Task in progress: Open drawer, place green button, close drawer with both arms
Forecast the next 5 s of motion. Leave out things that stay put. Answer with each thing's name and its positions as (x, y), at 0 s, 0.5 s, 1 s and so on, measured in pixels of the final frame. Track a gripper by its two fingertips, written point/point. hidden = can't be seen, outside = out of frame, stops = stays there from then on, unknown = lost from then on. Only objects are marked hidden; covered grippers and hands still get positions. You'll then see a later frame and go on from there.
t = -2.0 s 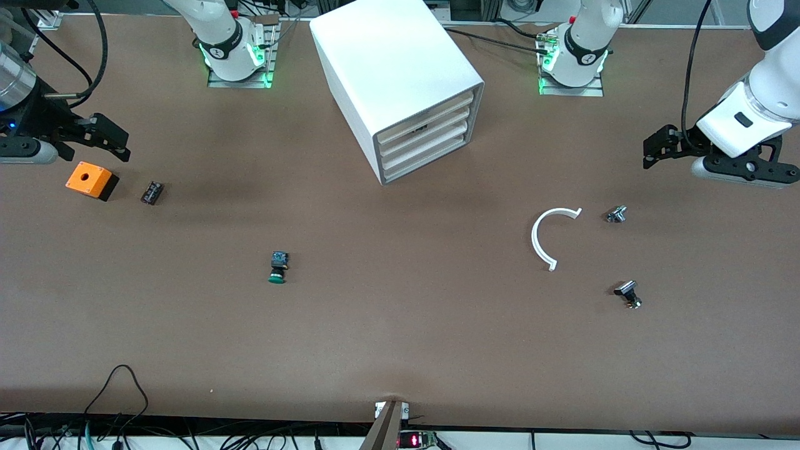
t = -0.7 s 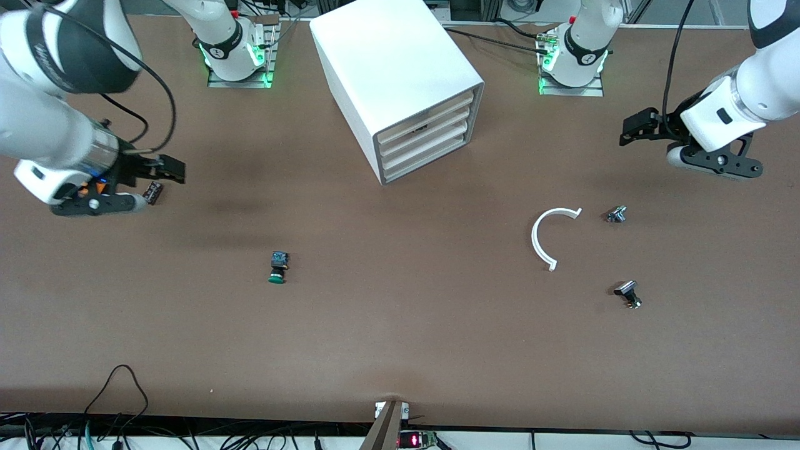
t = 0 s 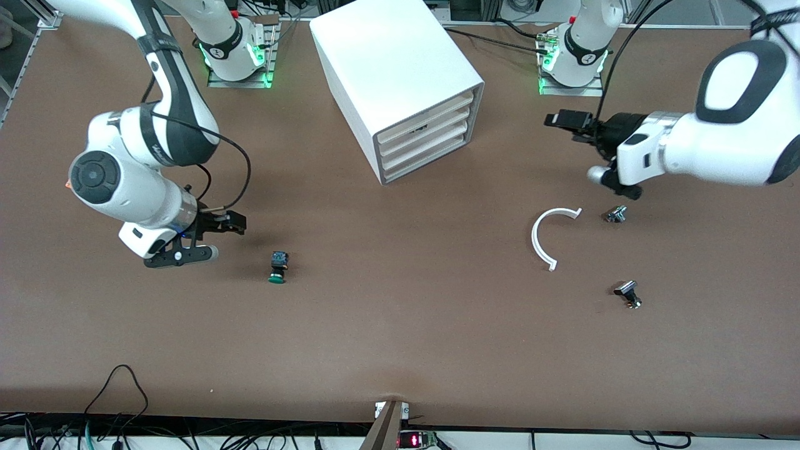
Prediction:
green push button: (279, 267) (279, 267) (279, 267) (279, 267) (279, 267) (274, 262) (268, 256) (282, 244) (336, 215) (398, 185) (434, 178)
white drawer: (411, 138) (411, 138) (411, 138) (411, 138) (411, 138) (412, 138) (413, 139) (423, 150) (436, 164) stops
robot's left gripper: (545, 120)/(570, 135) (485, 158)/(501, 183) (450, 156)/(459, 181) (448, 149)/(455, 170) (438, 146)/(443, 159) (430, 138)/(434, 148) (429, 139)/(430, 142) (443, 161)/(444, 163) (459, 182)/(460, 186) (480, 187)/(487, 204) (531, 182)/(551, 198)
robot's right gripper: (202, 237)/(240, 232) (241, 258)/(275, 254) (256, 265)/(287, 261) (269, 264)/(290, 261) (274, 263)/(288, 263) (266, 259)/(281, 260) (262, 246)/(278, 250) (276, 232)/(292, 239) (342, 198)/(357, 209) (400, 173)/(413, 186) (436, 172)/(446, 185)

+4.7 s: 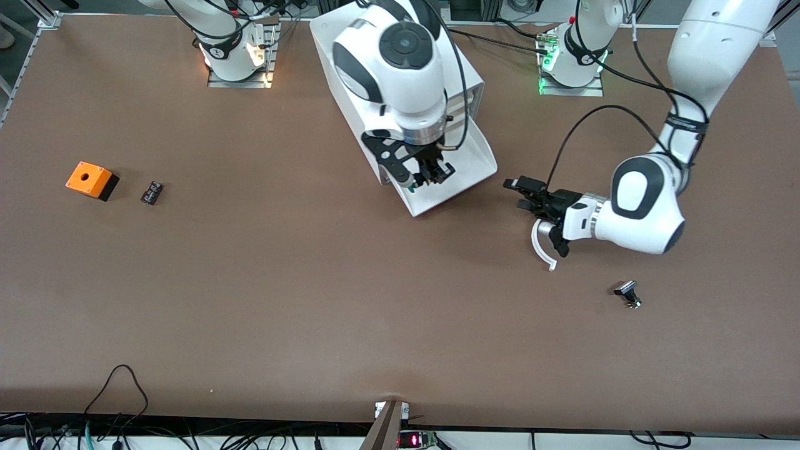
green push button: (424, 176) (442, 179) (446, 182) (448, 184) (448, 184) (448, 184) (448, 184) (444, 180) (440, 176) hidden hidden
white drawer: (439, 166) (439, 166) (439, 166) (439, 166) (439, 166) (439, 166) (439, 166) (435, 162) (428, 154) (420, 146) (411, 138)
robot's left gripper: (503, 184)/(514, 203) (548, 182)/(575, 194) (587, 185)/(624, 192) (597, 195)/(636, 199) (548, 220)/(586, 214) (497, 228)/(528, 218) (458, 220)/(484, 209) (447, 205)/(474, 195) (435, 186)/(464, 176) (425, 174)/(453, 164) (415, 161)/(444, 150)
robot's right gripper: (423, 168)/(435, 181) (442, 174)/(451, 186) (449, 176)/(457, 188) (445, 174)/(459, 196) (423, 184)/(439, 215) (351, 204)/(373, 238) (275, 217)/(308, 242) (222, 221)/(263, 237) (151, 207)/(195, 216) (108, 172)/(154, 177) (105, 147)/(151, 152)

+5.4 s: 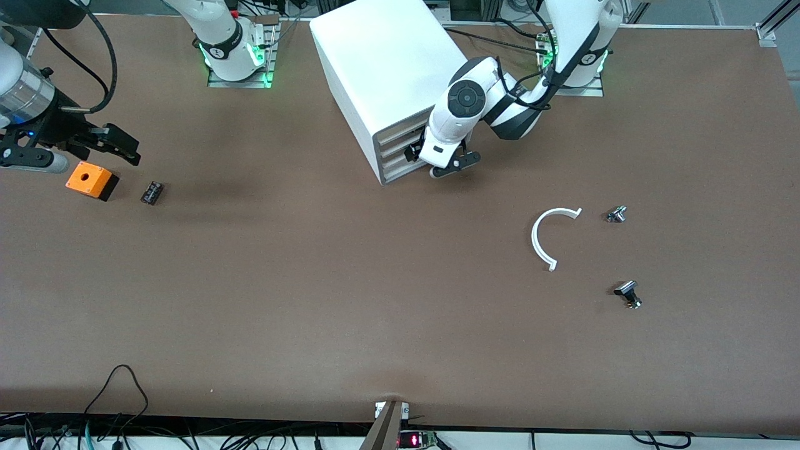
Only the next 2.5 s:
robot's left gripper: (413, 157)/(442, 146) (423, 164)/(452, 152) (470, 184)/(504, 174) (531, 189)/(572, 185) (598, 182)/(645, 186) (652, 183)/(702, 194)

